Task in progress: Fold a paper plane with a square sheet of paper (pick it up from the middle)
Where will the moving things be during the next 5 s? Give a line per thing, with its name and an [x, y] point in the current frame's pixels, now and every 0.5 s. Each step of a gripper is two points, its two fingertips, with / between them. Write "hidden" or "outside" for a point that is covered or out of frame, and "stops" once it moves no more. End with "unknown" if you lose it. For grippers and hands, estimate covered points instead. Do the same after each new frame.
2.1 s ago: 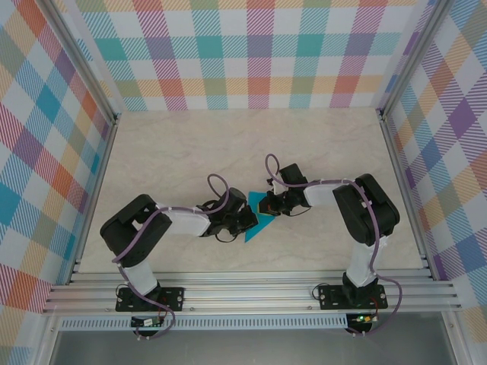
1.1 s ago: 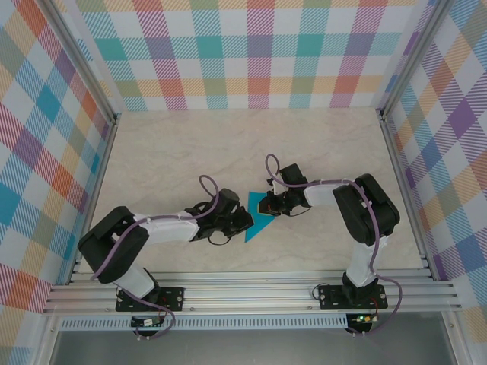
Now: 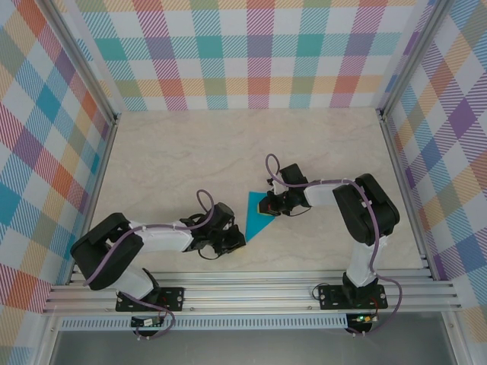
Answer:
robot's left gripper: [243, 245]/[244, 245] [253, 225]/[254, 224] [251, 227]/[252, 226] [251, 227]/[251, 227] [251, 227]/[251, 227] [251, 227]/[251, 227] [248, 228]/[252, 227] [243, 218]/[249, 217] [241, 220]/[248, 219] stops
robot's right gripper: [259, 212]/[259, 212] [259, 212]/[259, 212] [260, 211]/[260, 211] [253, 218]/[253, 218] [262, 206]/[262, 206] [276, 187]/[276, 187] [277, 197]/[284, 202] [269, 216]/[278, 222] [267, 218]/[276, 224] [267, 217]/[275, 224] [264, 214]/[272, 220]

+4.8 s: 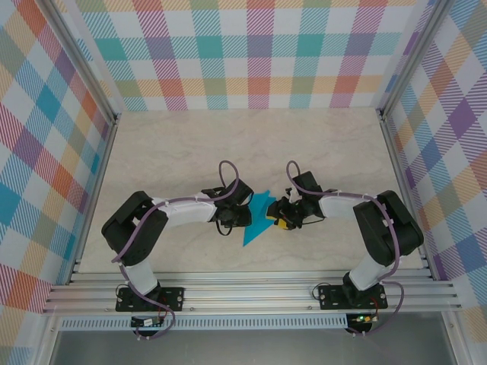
blue folded paper: [258, 214] [258, 214] [258, 214] [257, 213] [255, 212] [255, 212] [254, 212] [254, 211] [253, 209] [253, 205] [253, 201]
robot's right gripper: [266, 217]/[274, 223] [265, 212]/[274, 218] [265, 215]/[274, 221] [258, 211]/[268, 217] [255, 206]/[264, 213] [254, 208]/[263, 215] [251, 205]/[257, 209] [252, 208]/[254, 210] [253, 208]/[253, 208] [255, 209]/[256, 210] [254, 203]/[255, 203]

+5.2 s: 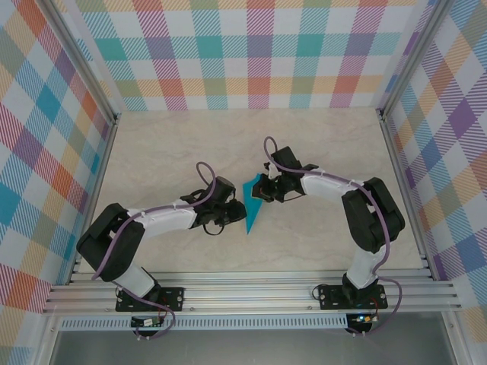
blue folded paper: [253, 199] [256, 200] [267, 202] [280, 197] [292, 200] [289, 206] [278, 208] [268, 210] [263, 211] stops
robot's left gripper: [238, 215]/[243, 213] [235, 213]/[240, 211] [223, 207]/[228, 205] [209, 197]/[226, 190] [197, 207]/[219, 195] [192, 217]/[213, 203] [189, 217]/[209, 203] [192, 218]/[213, 204] [203, 209]/[224, 195] [214, 205]/[234, 192] [227, 209]/[246, 197]
robot's right gripper: [252, 196]/[253, 197] [255, 198]/[256, 198] [265, 201]/[266, 201] [277, 192]/[278, 192] [291, 192]/[292, 192] [290, 198]/[291, 198] [265, 206]/[271, 204] [245, 182]/[271, 183] [267, 197]/[280, 202] [269, 206]/[272, 207] [271, 213]/[274, 215]

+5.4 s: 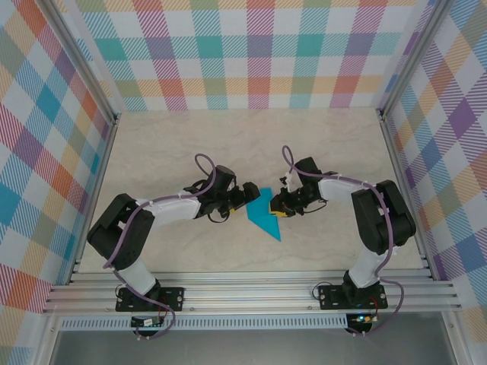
robot's right gripper: [269, 211]/[272, 213] [276, 216]/[278, 218] [277, 208]/[281, 209] [269, 210]/[272, 211] [266, 212]/[269, 214] [269, 216]/[271, 217] [274, 215]/[276, 217] [276, 206]/[283, 210] [268, 211]/[277, 215] [267, 215]/[272, 217] [268, 210]/[268, 210]

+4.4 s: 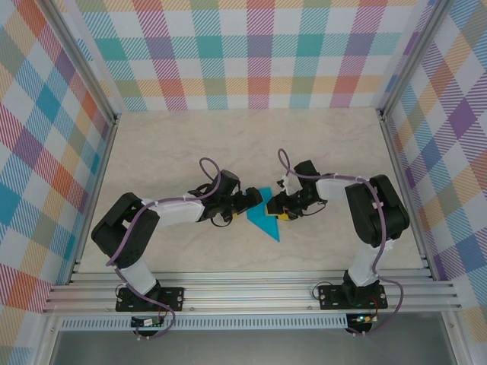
blue folded paper: [263, 211] [261, 204] [259, 197] [259, 197] [259, 198] [262, 209] stops
robot's left gripper: [240, 212]/[260, 201] [237, 208]/[255, 196] [244, 199]/[254, 189] [248, 191]/[252, 187] [250, 190]/[250, 190] [253, 202]/[253, 202] [253, 203]/[253, 203] [253, 202]/[253, 202] [253, 202]/[253, 202] [253, 202]/[253, 202] [248, 204]/[254, 200]
robot's right gripper: [266, 214]/[273, 217] [267, 213]/[268, 214] [268, 203]/[269, 203] [267, 201]/[268, 202] [267, 204]/[269, 206] [277, 206]/[286, 208] [263, 228]/[273, 221] [261, 230]/[268, 222] [263, 226]/[268, 221] [264, 226]/[269, 221] [265, 225]/[266, 224]

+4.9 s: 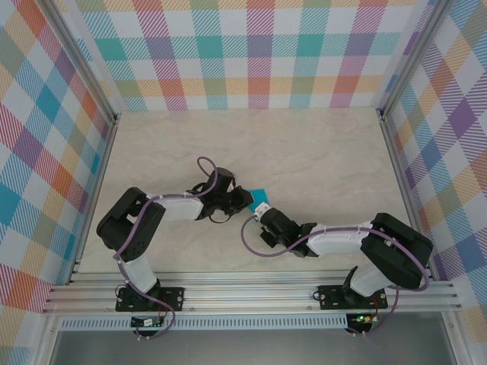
robot's left gripper: [251, 203]/[253, 201] [237, 197]/[248, 190] [235, 198]/[246, 191] [233, 201]/[244, 194] [233, 202]/[244, 195] [239, 205]/[249, 199] [240, 205]/[250, 199] [243, 206]/[253, 200] [250, 202]/[258, 197] [256, 199]/[265, 194] [256, 201]/[265, 196]
robot's right gripper: [266, 225]/[267, 224] [267, 222]/[267, 222] [266, 224]/[266, 224] [267, 224]/[267, 224] [266, 221]/[266, 221] [267, 219]/[267, 219] [265, 218]/[265, 218] [263, 215]/[263, 216] [262, 213]/[262, 213] [262, 214]/[262, 215] [261, 214]/[266, 217]

